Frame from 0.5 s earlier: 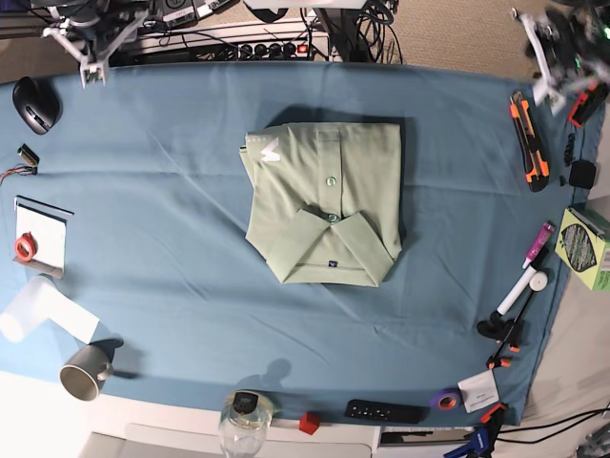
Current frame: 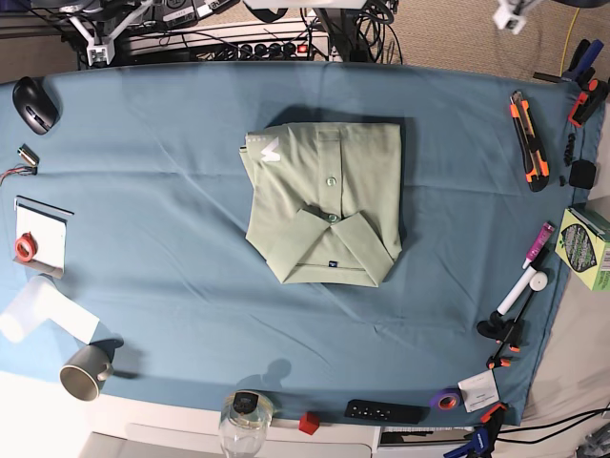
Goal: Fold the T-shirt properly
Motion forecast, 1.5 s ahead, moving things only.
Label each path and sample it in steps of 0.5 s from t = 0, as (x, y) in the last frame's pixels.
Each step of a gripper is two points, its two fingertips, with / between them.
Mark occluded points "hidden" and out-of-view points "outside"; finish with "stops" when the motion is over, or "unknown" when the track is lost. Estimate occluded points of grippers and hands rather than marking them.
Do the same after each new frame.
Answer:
robot's left gripper: outside (425, 24)/(412, 20) (403, 40)/(391, 35) (392, 23)/(391, 23)
robot's right gripper: (139, 12)/(118, 13) (194, 10)/(180, 3) (241, 48)/(225, 46) (215, 24)/(215, 24)

